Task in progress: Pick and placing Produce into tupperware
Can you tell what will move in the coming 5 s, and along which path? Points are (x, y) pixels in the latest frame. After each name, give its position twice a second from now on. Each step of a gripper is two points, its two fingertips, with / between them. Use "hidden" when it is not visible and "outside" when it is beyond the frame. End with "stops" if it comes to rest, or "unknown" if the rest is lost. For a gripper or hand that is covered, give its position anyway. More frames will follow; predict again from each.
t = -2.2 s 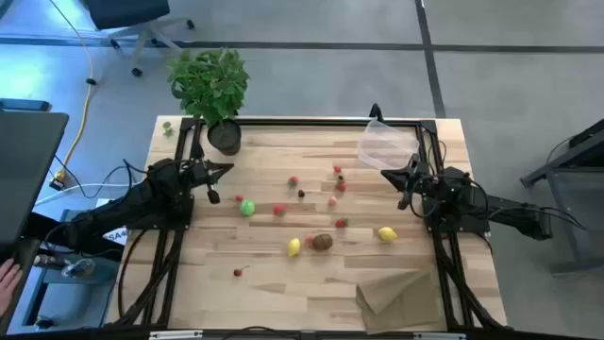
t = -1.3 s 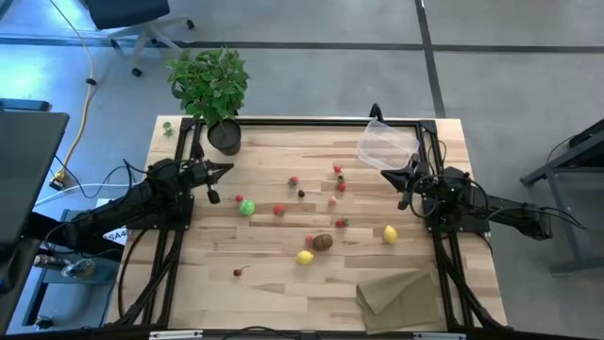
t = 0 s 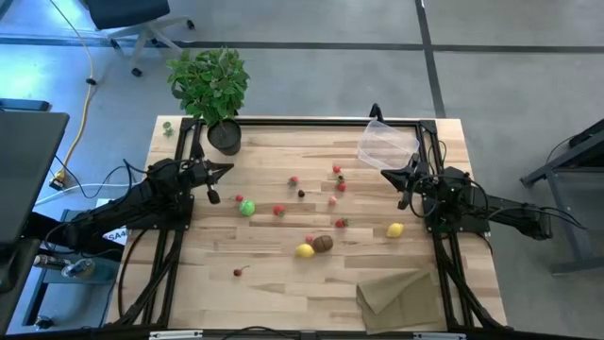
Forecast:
clear plastic tupperware: (388, 147) (388, 147) (388, 147) (388, 147) (388, 147) (388, 147) (384, 148) (378, 148) (359, 149) (337, 154) (320, 162)
small red strawberry: (337, 169) (337, 169) (337, 169) (337, 169) (337, 169) (337, 169) (337, 169) (337, 169) (336, 170) (333, 175) (330, 186)
robot's left gripper: (234, 166)/(234, 166) (234, 165)/(234, 166) (189, 144)/(189, 145) (233, 150)/(233, 151) (251, 170)/(251, 170) (245, 183)/(245, 184) (246, 190)/(246, 190) stops
robot's right gripper: (381, 172)/(381, 172) (383, 166)/(383, 166) (392, 153)/(392, 153) (407, 145)/(407, 145) (399, 142)/(399, 142) (381, 137)/(381, 137) (364, 147)/(364, 147) (355, 146)/(355, 146) (334, 149)/(334, 149) (308, 152)/(308, 152) (297, 175)/(297, 175)

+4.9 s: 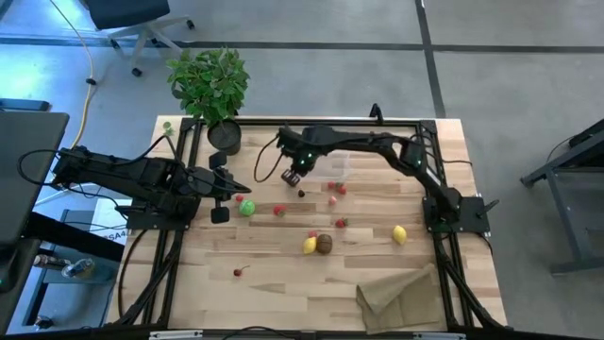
clear plastic tupperware: (322, 161) (320, 160) (321, 154) (319, 148) stops
robot's left gripper: (247, 189)/(247, 189) (247, 189)/(247, 189) (247, 189)/(247, 189) (247, 188)/(247, 189) (247, 188)/(247, 189) (247, 190)/(247, 191) (250, 196)/(250, 197) (251, 198)/(251, 198) (248, 204)/(248, 205) (246, 201)/(246, 202) (247, 195)/(247, 195)
robot's right gripper: (298, 173)/(298, 173) (310, 155)/(310, 155) (317, 140)/(317, 140) (319, 134)/(319, 134) (319, 132)/(319, 132) (363, 138)/(363, 138) (403, 194)/(403, 194) (424, 229)/(424, 229) (420, 231)/(420, 231) (414, 227)/(418, 226) (408, 229)/(420, 226)

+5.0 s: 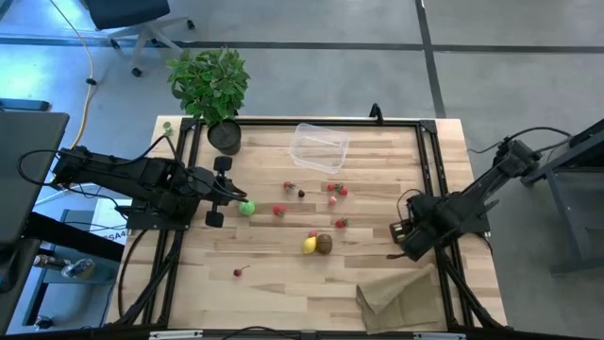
robot's right gripper: (408, 229)/(420, 226) (403, 231)/(415, 229) (402, 235)/(414, 236) (398, 236)/(409, 237) (396, 233)/(407, 234) (394, 230)/(406, 232) (390, 225)/(406, 228) (387, 226)/(403, 228) (388, 229)/(404, 231) (389, 230)/(401, 231) (386, 229)/(397, 230)

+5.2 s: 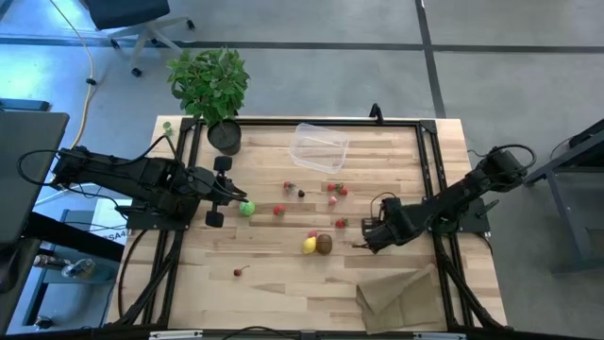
yellow lemon: hidden hidden (336, 129) (324, 117) hidden hidden hidden hidden hidden hidden (309, 154)
robot's right gripper: (377, 226)/(388, 225) (340, 182)/(351, 178) (332, 125)/(343, 120) (319, 129)/(328, 123) (313, 153)/(320, 146) (313, 157)/(320, 150) (312, 157)/(320, 150) (310, 157)/(318, 150) (309, 157)/(317, 150) (308, 158)/(317, 149) (304, 168)/(312, 157)

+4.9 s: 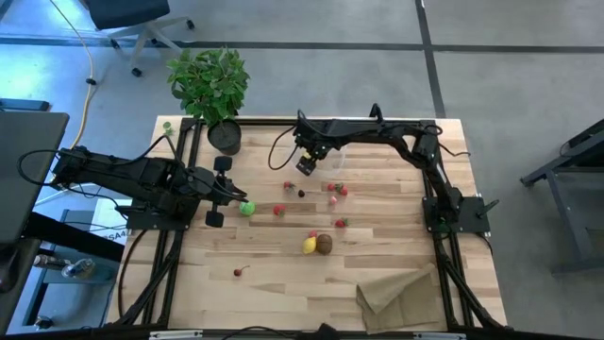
yellow lemon: (310, 153) (309, 157) (309, 161) (310, 166) (311, 166) (310, 165) (310, 164) (310, 163) (313, 160) (316, 156) (316, 155)
robot's right gripper: (305, 165)/(313, 154) (304, 175)/(309, 162) (304, 172)/(311, 159) (304, 162)/(313, 149) (313, 170)/(325, 156) (320, 213)/(340, 204) (331, 228)/(349, 218) (340, 228)/(350, 213) (341, 229)/(345, 213) stops

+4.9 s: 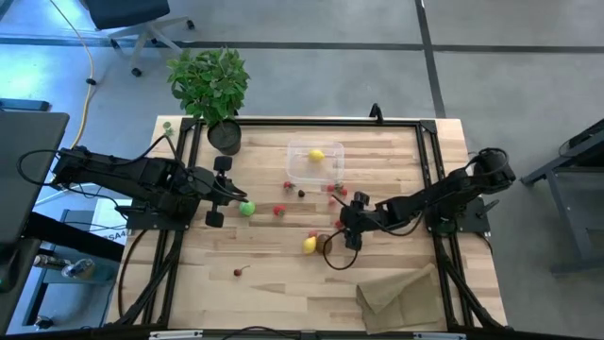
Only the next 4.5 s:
red strawberry: (342, 223) (342, 223) (342, 223) (342, 223) (342, 222) (339, 214) (332, 196) hidden hidden hidden
robot's right gripper: (338, 230)/(341, 214) (338, 229)/(341, 214) (337, 231)/(339, 217) (337, 230)/(339, 218) (337, 229)/(339, 220) (337, 230)/(338, 222) (328, 206)/(331, 197) (314, 155)/(319, 147) (309, 170)/(314, 164) (312, 170)/(317, 164)

